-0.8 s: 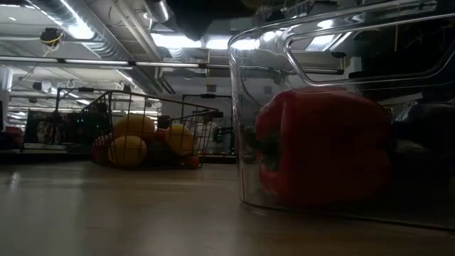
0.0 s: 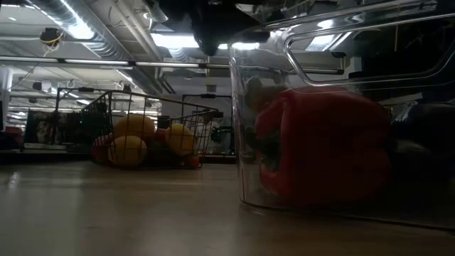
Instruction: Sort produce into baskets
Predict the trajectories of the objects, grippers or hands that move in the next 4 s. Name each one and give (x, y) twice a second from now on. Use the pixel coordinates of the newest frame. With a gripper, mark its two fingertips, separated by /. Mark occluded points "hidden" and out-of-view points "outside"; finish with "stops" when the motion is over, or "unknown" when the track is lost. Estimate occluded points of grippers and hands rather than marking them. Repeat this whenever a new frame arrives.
robot's left gripper: (272, 35)/outside outside (136, 3)/(135, 3) (114, 35)/(114, 35) (113, 52)/(113, 52) stops

